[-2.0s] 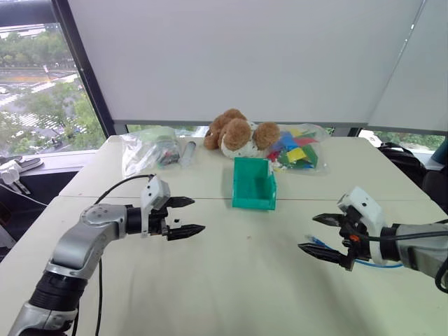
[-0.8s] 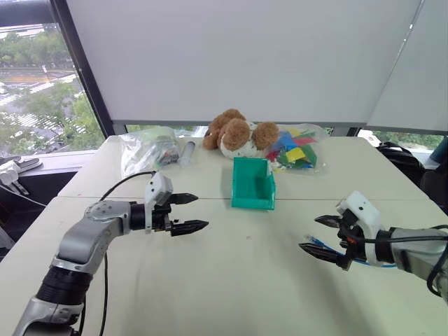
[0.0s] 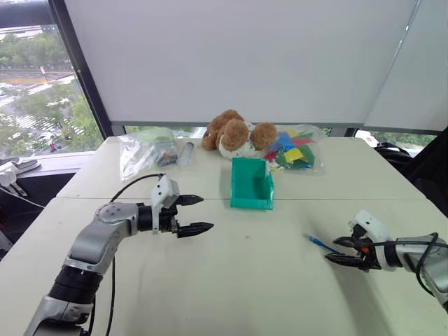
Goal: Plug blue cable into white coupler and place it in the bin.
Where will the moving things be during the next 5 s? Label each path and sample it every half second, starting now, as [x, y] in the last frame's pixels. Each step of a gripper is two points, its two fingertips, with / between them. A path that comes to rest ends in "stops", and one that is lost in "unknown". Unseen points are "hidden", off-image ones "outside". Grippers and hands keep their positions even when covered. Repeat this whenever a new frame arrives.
blue cable: [355, 259] [324, 251] [277, 258] [283, 260] [283, 260] [278, 242] [275, 215] [277, 209] [279, 206] [279, 188] [279, 162]
left gripper: [204, 199]/[214, 225] [204, 200]/[214, 226] [212, 207]/[220, 235] [239, 231]/[239, 263] [245, 244]/[244, 273] [243, 237]/[243, 250] [245, 220]/[246, 224] [246, 215]/[247, 219] [247, 212]/[249, 216] [246, 211]/[248, 215] [212, 190]/[218, 216]
right gripper: [333, 242]/[324, 256] [298, 240]/[297, 243] [253, 255]/[253, 260] [273, 226]/[270, 260] [284, 230]/[279, 263] [286, 227]/[273, 255] [278, 223]/[262, 242] [264, 214]/[255, 224] [253, 207]/[250, 211] [251, 207]/[250, 209] [251, 195]/[251, 198]

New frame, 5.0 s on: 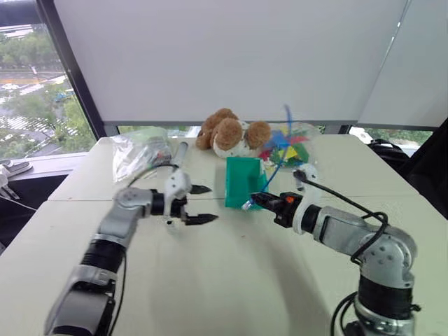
blue cable: [279, 162] [251, 155] [250, 157] [251, 162] [227, 185] [228, 206] [228, 207] [219, 219] [210, 228] [224, 223] [217, 226]
white coupler: [173, 225] [173, 225] [173, 225] [183, 228] [243, 249] [243, 255] stops
left gripper: [212, 190]/[218, 216] [168, 204]/[175, 228] [174, 214]/[179, 237] [186, 226]/[190, 234] [246, 248]/[249, 259] [244, 251]/[248, 264] stops
right gripper: [251, 195]/[251, 198] [232, 200]/[232, 203] [232, 200]/[232, 204] [235, 203]/[234, 207] [237, 220]/[236, 224] [239, 238]/[239, 242] [239, 236]/[239, 240] [237, 239]/[236, 243] stops

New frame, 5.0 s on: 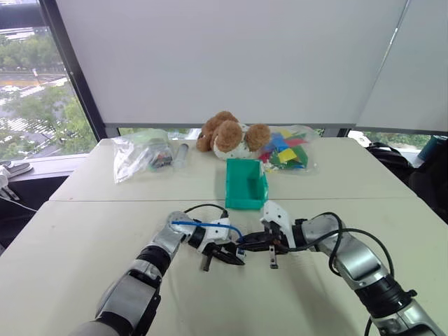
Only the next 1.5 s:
blue cable: [217, 226] [226, 206] [246, 136] [239, 166]
white coupler: [241, 255] [244, 246] [249, 177] [250, 194]
left gripper: [242, 252]/[245, 265] [214, 220]/[214, 249] [207, 210]/[211, 238] [208, 207]/[214, 234]
right gripper: [236, 242]/[237, 246] [242, 232]/[242, 235] [252, 159]/[249, 163] [260, 161]/[242, 173]

